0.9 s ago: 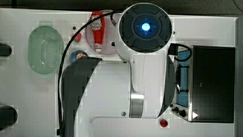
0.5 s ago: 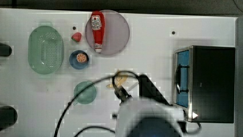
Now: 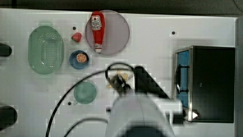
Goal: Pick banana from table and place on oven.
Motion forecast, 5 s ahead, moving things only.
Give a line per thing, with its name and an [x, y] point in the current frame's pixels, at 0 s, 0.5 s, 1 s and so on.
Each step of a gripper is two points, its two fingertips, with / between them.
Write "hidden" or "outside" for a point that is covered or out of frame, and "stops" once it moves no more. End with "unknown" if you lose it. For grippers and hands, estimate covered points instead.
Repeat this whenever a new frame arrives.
peeled yellow toy banana: [119, 81] [119, 81] [119, 81] [119, 81] hidden hidden hidden [140, 72] [187, 78] hidden [213, 83]
gripper: [140, 105]/[122, 83] [129, 87]/[117, 73] [129, 87]/[118, 75] [128, 86]/[117, 75] [121, 87]/[115, 81] [121, 84]/[117, 80] [121, 76]/[116, 71] [143, 74]/[137, 66] [195, 81]/[190, 74] [223, 95]/[217, 89] [236, 91]/[220, 77]

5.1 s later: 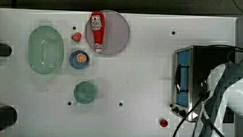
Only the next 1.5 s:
gripper: [237, 90]/[219, 75] [203, 84]/[185, 70] [157, 82]/[138, 59] [120, 96]/[100, 72]

